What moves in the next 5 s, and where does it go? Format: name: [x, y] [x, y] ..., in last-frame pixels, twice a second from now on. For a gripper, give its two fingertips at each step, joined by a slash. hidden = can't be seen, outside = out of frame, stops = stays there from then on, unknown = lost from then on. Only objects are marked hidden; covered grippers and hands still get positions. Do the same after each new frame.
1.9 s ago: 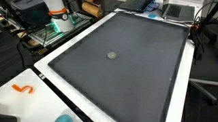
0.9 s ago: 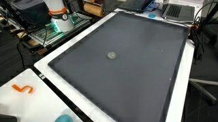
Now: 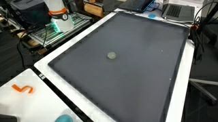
wooden hand roller: [94, 7] [94, 7] [98, 9] [102, 12] [107, 15] [112, 20] [116, 25] [117, 27] [118, 27] stops
gripper: outside outside outside outside outside outside [121, 4]/[125, 6] [124, 6]/[127, 9] [125, 7]/[128, 11] stops

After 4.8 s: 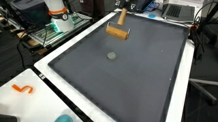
wooden hand roller: [119, 27] [121, 26] [122, 25] [123, 25] [125, 24] [127, 24] [126, 25] [126, 30] [127, 36] [127, 40] [127, 43]
gripper: [126, 7]/[129, 11] [127, 6]/[130, 9] [129, 5]/[132, 8] [130, 3]/[133, 6] [130, 2]/[134, 3] [130, 1]/[135, 0] [124, 4]/outside [117, 16]/[125, 8] [114, 27]/[121, 18] [112, 33]/[119, 24] [112, 37]/[119, 28]

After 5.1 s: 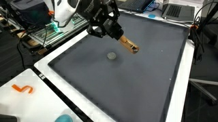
wooden hand roller: [127, 43] [126, 46] [127, 47] [125, 47] [123, 46] [120, 43] [116, 38] [112, 32] [111, 21] [112, 10] [114, 2]
gripper: [112, 37]/[119, 29] [111, 39]/[118, 31] [111, 41]/[119, 32] [111, 41]/[119, 32] [110, 40]/[117, 32] [108, 36]/[115, 29] [104, 30]/[111, 23] [103, 19]/[110, 13] [106, 2]/outside outside outside

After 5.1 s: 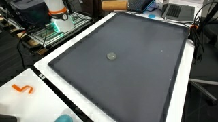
wooden hand roller: [114, 2] [114, 2] [114, 14] [115, 30] [114, 39] [113, 45] [113, 46] [113, 47] [113, 48] [113, 49] [112, 50]
gripper: outside outside outside [116, 15]/[119, 12] [114, 27]/[116, 24] [113, 33]/[116, 29] [113, 35]/[115, 31] [113, 36]/[116, 32] [114, 37]/[116, 33] [114, 38]/[116, 34] [113, 39]/[116, 35]

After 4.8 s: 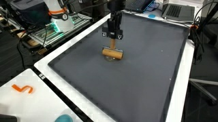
wooden hand roller: [113, 50] [112, 51] [111, 52] [110, 53] [109, 55] [103, 62] [98, 67] [101, 63] [106, 57] [111, 52] [115, 47]
translucent grey putty: [111, 57] [110, 58] [110, 59] [110, 59] [109, 61] [102, 66] [97, 71] [100, 66] [106, 60] [108, 59] [109, 59]
gripper: [113, 39]/[116, 35] [112, 40]/[115, 36] [112, 41]/[115, 37] [111, 42]/[114, 38] [109, 44]/[113, 40] [104, 48]/[109, 44] [97, 55]/[103, 51] [102, 51]/[107, 46] [107, 47]/[110, 42] [115, 42]/[117, 36] [118, 39]/[120, 34]

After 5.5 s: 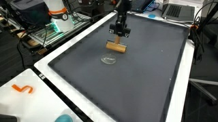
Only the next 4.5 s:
wooden hand roller: [116, 44] [121, 41] [121, 35] [120, 27] [121, 23] [121, 23] [121, 23] [122, 22] [119, 23] [116, 24]
gripper: [120, 36]/[122, 31] [125, 31]/[126, 27] [126, 20]/[127, 17] [125, 7]/[127, 7] [127, 1]/[128, 2] outside/[129, 2] [127, 0]/[129, 3] outside/[130, 2] outside/[129, 3] [123, 3]/[125, 5]

